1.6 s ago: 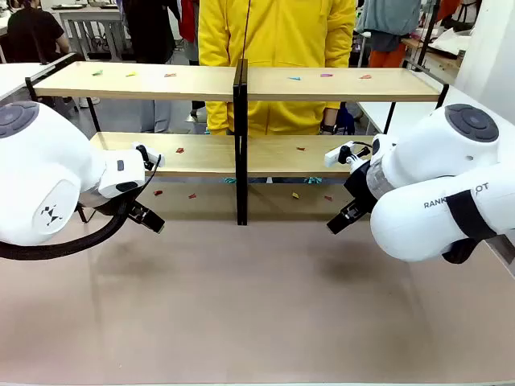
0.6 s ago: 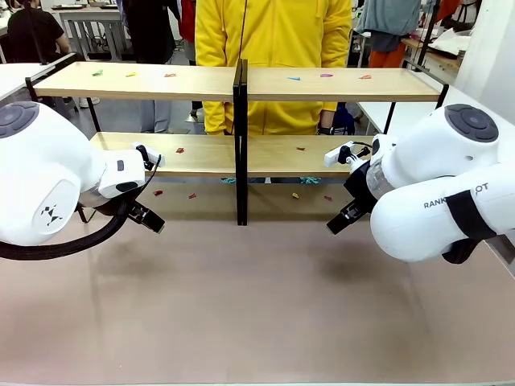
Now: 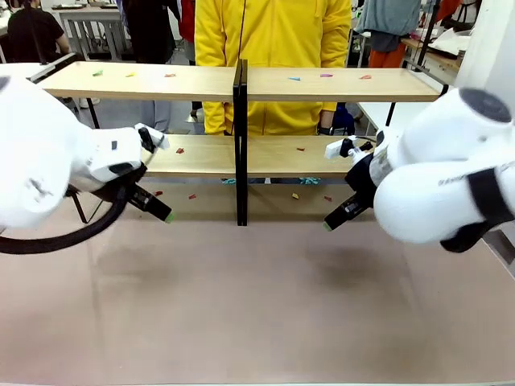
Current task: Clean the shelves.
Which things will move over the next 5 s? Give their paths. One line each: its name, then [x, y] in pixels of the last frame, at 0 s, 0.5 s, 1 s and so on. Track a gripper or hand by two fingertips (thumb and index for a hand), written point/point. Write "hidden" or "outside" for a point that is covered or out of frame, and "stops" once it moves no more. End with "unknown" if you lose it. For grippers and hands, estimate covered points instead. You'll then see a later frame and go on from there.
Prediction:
turquoise microfiber duster: [240, 170] [240, 170] [239, 167] [233, 151] [272, 20] hidden hidden hidden hidden [185, 0] [184, 1]
hand on the left: [228, 159]/[221, 169] [227, 159]/[221, 169] [228, 154]/[221, 165] [234, 130]/[226, 145] [265, 19]/[254, 35] outside outside outside outside [216, 2]/[205, 0] [216, 2]/[205, 0]
robot's left gripper: [169, 220]/[143, 202] [81, 134]/[61, 109] outside outside outside stops
robot's right gripper: [356, 212]/[328, 228] [432, 140]/[397, 152] [509, 81]/[466, 92] [513, 69]/[468, 79] [508, 73]/[464, 83] [503, 75]/[459, 85] [501, 74]/[457, 83] [485, 77]/[443, 88] stops

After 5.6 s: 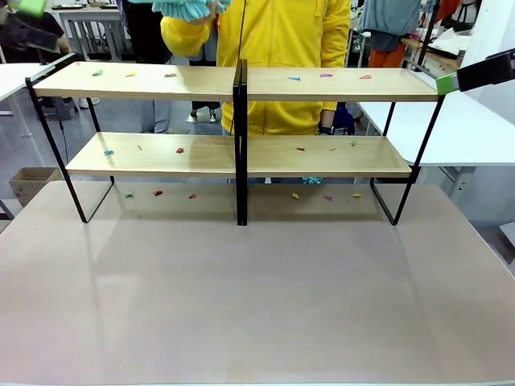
turquoise microfiber duster: [179, 2] [177, 5] [175, 7] [177, 9] [177, 10] [178, 10] [161, 8] [87, 0] hidden hidden hidden
turquoise microfiber duster: [311, 170] [311, 170] [311, 170] [311, 170] [311, 170] [312, 170] [315, 170] hidden hidden hidden [232, 166]
hand on the left: [217, 2]/[206, 0] [216, 2]/[206, 0] [216, 3]/[205, 0] [216, 3]/[206, 0] [217, 4]/[207, 0] [219, 4]/[209, 1] [233, 33]/[225, 34] [259, 150]/[254, 159] [226, 162]/[220, 172] [221, 167]/[214, 178] [225, 147]/[219, 157]
hand on the right: [316, 157]/[321, 167] [316, 157]/[321, 167] [316, 157]/[321, 167] [316, 157]/[321, 167] [316, 157]/[321, 167] [318, 157]/[323, 167] [318, 156]/[322, 166] [306, 154]/[310, 165] [307, 167]/[312, 179] [315, 167]/[320, 178] [320, 158]/[325, 168]
robot's left gripper: [42, 4]/[61, 42] outside/[77, 48] outside/[127, 31] outside/[151, 36] [167, 8]/[165, 18] [167, 5]/[164, 22] [167, 12]/[166, 19] outside outside outside outside

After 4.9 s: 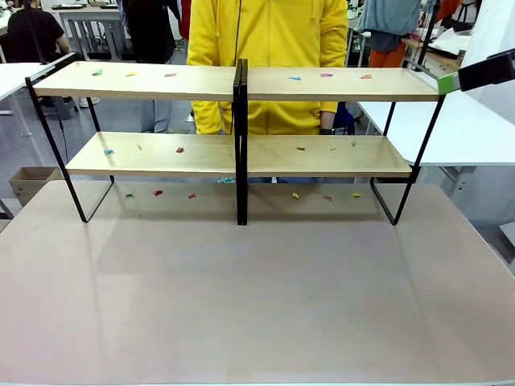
turquoise microfiber duster: hidden hidden hidden [0, 197] [0, 236] [36, 246] [57, 250] [78, 253] [112, 235] [153, 217] [180, 217]
turquoise microfiber duster: [228, 169] [249, 156] [254, 107] [259, 157] [258, 168] [276, 166] [305, 166] [334, 166] [352, 168] [366, 169] [362, 158]
yellow paper scrap: [295, 195] [295, 195] [295, 195] [295, 195] [295, 195] [295, 195] hidden hidden hidden hidden [387, 197]
pink paper scrap: [328, 198] [328, 198] [328, 198] [328, 198] [328, 198] [328, 198] [340, 197] [352, 196] hidden hidden [397, 198]
yellow paper scrap: [356, 195] [356, 195] [356, 195] [356, 195] [356, 195] [356, 195] [356, 195] [356, 195] hidden hidden [389, 198]
hand on the left: [224, 153]/[217, 164] [233, 121]/[228, 127] [245, 66]/[239, 73] [262, 120]/[254, 123] [267, 132]/[258, 137] [286, 132]/[278, 138] [309, 132]/[301, 137] [331, 132]/[323, 137] [346, 131]/[339, 137] [356, 130]/[348, 135] [344, 125]/[336, 131]
hand on the right: [318, 159]/[323, 170] [330, 153]/[334, 163] [343, 152]/[347, 162] [336, 149]/[340, 159] [334, 148]/[338, 158] [334, 148]/[338, 158] [335, 148]/[339, 158] [336, 147]/[340, 158] [338, 147]/[342, 158] stops
robot's left gripper: outside outside outside outside outside outside outside [17, 265]/[15, 264] [89, 246]/[84, 247] [136, 236]/[131, 236] [166, 239]/[161, 239]

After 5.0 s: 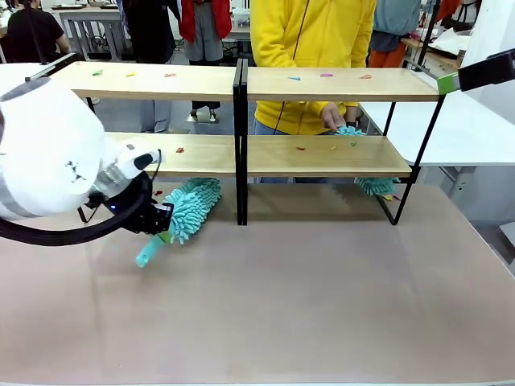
turquoise microfiber duster: [180, 217] [176, 216] [131, 212] [100, 202] [85, 205] [79, 233] [59, 226] [0, 105] hidden hidden hidden
turquoise microfiber duster: [362, 158] [334, 158] [298, 159] hidden hidden hidden hidden [257, 102] [269, 13] [267, 43] [303, 49]
red paper scrap: [158, 192] hidden hidden hidden hidden hidden [51, 207] stops
hand on the left: [344, 125]/[336, 131] [321, 125]/[312, 131] [283, 133]/[275, 140] [251, 149]/[243, 156] [237, 158]/[230, 167] [235, 158]/[227, 167] [234, 148]/[227, 156] [243, 91]/[236, 97] [257, 21]/[252, 31] [272, 18]/[264, 23] [303, 16]/[295, 23]
hand on the right: [340, 149]/[344, 159] [341, 150]/[345, 160] [342, 151]/[346, 162] [334, 158]/[338, 170] [327, 163]/[331, 176] [328, 161]/[332, 173] [329, 159]/[333, 170] [333, 158]/[337, 168] [340, 158]/[344, 168] stops
robot's left gripper: [166, 239]/[161, 239] [163, 237]/[158, 237] [124, 239]/[118, 240] [90, 223]/[84, 225] [97, 217]/[91, 219] [109, 240]/[104, 240] outside outside outside outside outside

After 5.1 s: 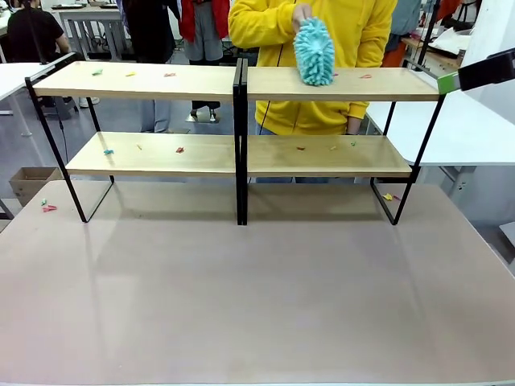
turquoise microfiber duster: hidden [44, 259] [125, 243] [205, 228] [229, 213] [252, 198] [275, 183] [278, 163] [295, 165] [316, 163] [342, 159]
turquoise microfiber duster: [312, 49] [360, 54] [381, 56] [401, 58] [378, 55] [356, 51] [334, 48] [316, 54] [386, 53] [393, 52] [412, 42]
purple paper scrap: [333, 75] hidden hidden hidden hidden hidden [418, 79] [418, 79] hidden [426, 186] [426, 186]
orange paper scrap: [365, 77] hidden hidden hidden hidden hidden [451, 232] stops
hand on the left: [310, 15]/[302, 23] [348, 26]/[341, 35] [362, 30]/[355, 40] [376, 34]/[369, 44] [363, 28]/[356, 37] [351, 23]/[343, 30] [338, 17]/[330, 23] [330, 21]/[322, 26] [363, 30]/[358, 39] [367, 31]/[361, 41] [366, 41]/[360, 50]
robot's left gripper: outside outside outside [153, 256]/[150, 254] [224, 240]/[220, 239] [247, 223]/[241, 223] [266, 208]/[260, 208] [285, 183]/[279, 184] [302, 190]/[296, 191] [326, 187]/[320, 188] [352, 182]/[345, 183]

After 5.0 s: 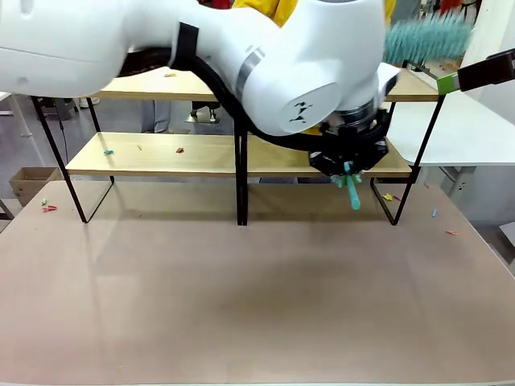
turquoise microfiber duster: [342, 159] [378, 156] [380, 157] [381, 159] [398, 159] [420, 152] [406, 151] [338, 149] [246, 129] [230, 96] [214, 63]
turquoise microfiber duster: [412, 42] [269, 159] [241, 169] hidden hidden [225, 124] [202, 98] [180, 116] [137, 119] [131, 112] [125, 104]
teal paper scrap: [108, 151] [108, 151] [108, 151] [108, 151] [108, 151] [108, 151] [108, 151] [106, 152] [100, 157] [89, 176] [78, 196]
thin yellow paper scrap: [139, 147] [139, 147] [139, 147] [139, 147] [139, 147] [139, 147] [139, 147] [139, 147] hidden hidden [59, 205]
red paper scrap: [179, 150] [179, 150] [179, 150] [179, 150] [179, 150] [179, 150] [179, 150] [179, 150] hidden hidden [62, 205]
hand on the left: [366, 41]/[360, 50] [261, 139]/[253, 147] [237, 157]/[230, 166] [232, 156]/[225, 166] [228, 141]/[221, 150] [212, 90]/[206, 97] [197, 54]/[190, 60] [190, 72]/[182, 79] [172, 81]/[164, 89] [173, 78]/[165, 86] [173, 75]/[165, 83]
hand on the right: outside outside outside [329, 167]/[333, 179] [327, 166]/[331, 179] outside outside outside [333, 155]/[337, 166] stops
robot's left gripper: [352, 182]/[345, 183] [393, 180]/[387, 181] [391, 178]/[385, 179] [386, 186]/[380, 186] [408, 193]/[401, 194] [432, 168]/[425, 170] [421, 162]/[414, 164] [338, 185]/[331, 185] [197, 128]/[192, 130] [157, 119]/[155, 121] [170, 96]/[168, 99]

